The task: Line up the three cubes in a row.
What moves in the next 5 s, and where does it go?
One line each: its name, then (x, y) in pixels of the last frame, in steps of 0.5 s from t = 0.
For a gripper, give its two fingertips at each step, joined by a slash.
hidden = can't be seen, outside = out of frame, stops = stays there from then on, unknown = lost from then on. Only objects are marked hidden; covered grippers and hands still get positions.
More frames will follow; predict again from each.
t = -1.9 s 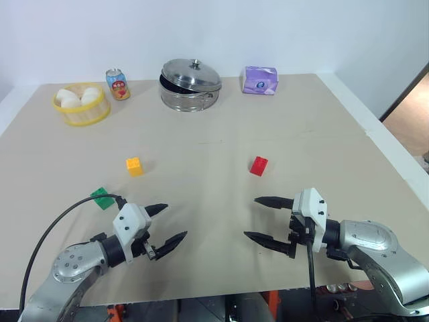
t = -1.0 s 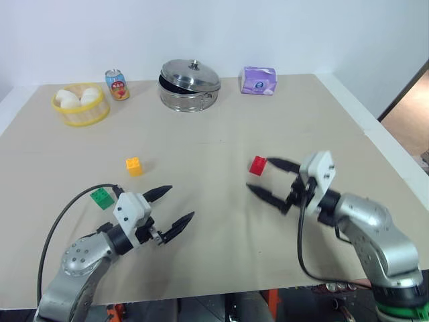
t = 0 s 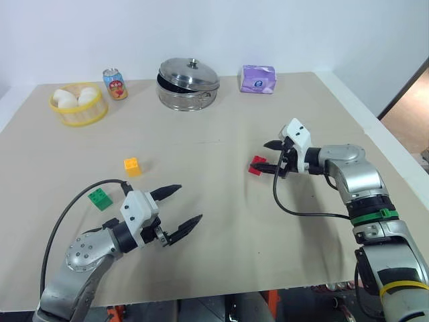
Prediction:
red cube: (258, 166) (258, 165) (249, 168) (222, 190) (224, 190) (221, 198) stops
left gripper: (182, 186)/(203, 215) (181, 186)/(202, 216) (176, 193)/(197, 221) (165, 207)/(186, 234) (165, 203)/(185, 232) (169, 201)/(189, 231) (147, 190)/(171, 213) (109, 184)/(139, 198) (71, 178)/(106, 183) (70, 197)/(107, 191) (70, 200)/(104, 189)
right gripper: (263, 146)/(250, 164) (260, 155)/(248, 172) (251, 161)/(244, 174) (221, 181)/(218, 198) (221, 181)/(221, 198) (215, 184)/(221, 207) (214, 156)/(218, 187) (214, 163)/(216, 196) (214, 170)/(215, 204) (216, 175)/(217, 209) (215, 175)/(217, 209)

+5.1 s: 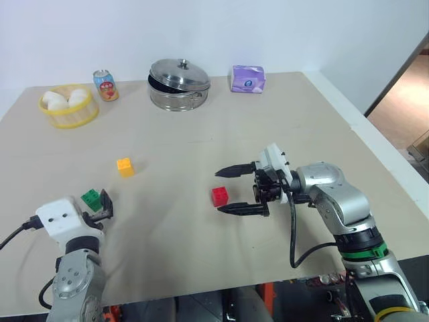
green cube: (93, 200) (93, 200) (93, 200) (99, 200) (131, 199) (162, 199) (182, 201) (188, 207) (187, 203) stops
left gripper: (70, 199)/(103, 188) (73, 196)/(106, 187) (76, 194)/(108, 187) (91, 194)/(112, 190) (129, 193)/(144, 196) (166, 191)/(176, 203) (191, 194)/(195, 210) (198, 202)/(198, 219) (198, 199)/(196, 215) (198, 197)/(196, 212) (186, 185)/(187, 205)
right gripper: (214, 174)/(217, 209) (212, 172)/(216, 208) (212, 173)/(216, 208) (213, 173)/(217, 208) (218, 172)/(221, 207) (223, 170)/(224, 207) (227, 168)/(227, 205) (227, 169)/(227, 206) (229, 171)/(228, 207) stops

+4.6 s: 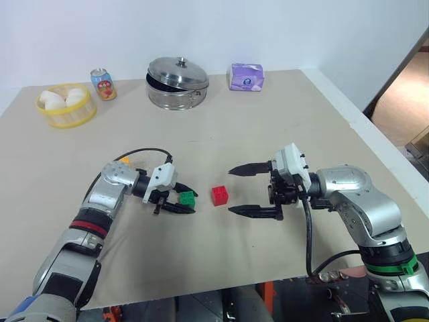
yellow cube: (125, 167) hidden hidden (125, 167) (125, 167) (125, 167) (123, 167) (121, 166) (119, 165) (135, 185) (154, 207)
left gripper: (198, 197)/(196, 211) (183, 182)/(185, 203) (168, 168)/(174, 195) (114, 147)/(144, 151) (109, 157)/(145, 153) (108, 159)/(139, 156) (111, 161)/(135, 159) (115, 164)/(129, 162) (112, 163)/(127, 162) (129, 181)/(145, 187) (152, 202)/(162, 214)
right gripper: (228, 172)/(228, 209) (227, 172)/(227, 208) (227, 172)/(227, 207) (226, 164)/(225, 197) (225, 144)/(219, 174) (224, 143)/(218, 171) (224, 145)/(218, 173) (225, 147)/(219, 174) (225, 147)/(219, 175) (225, 147)/(220, 176) (228, 147)/(223, 177)

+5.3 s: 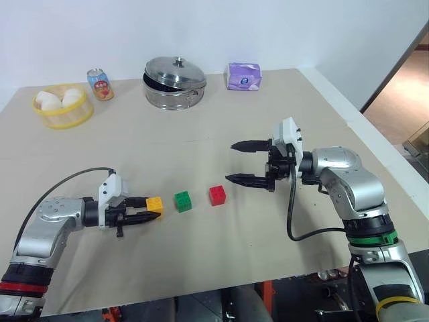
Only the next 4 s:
yellow cube: (154, 207) (153, 209) (150, 211) (147, 214) (147, 215) (147, 214) (147, 213) stops
left gripper: (153, 201)/(161, 214) (151, 202)/(159, 217) (149, 203)/(157, 220) (148, 200)/(154, 228) (145, 199)/(151, 229) (146, 196)/(153, 225) (150, 196)/(156, 225) (153, 195)/(159, 225) (154, 185)/(167, 214)
right gripper: (230, 147)/(225, 177) (231, 150)/(227, 180) (230, 157)/(228, 189) (229, 161)/(228, 194) (229, 163)/(228, 195) (229, 164)/(228, 195) (229, 164)/(228, 196) (228, 164)/(228, 197) (237, 165)/(237, 199)

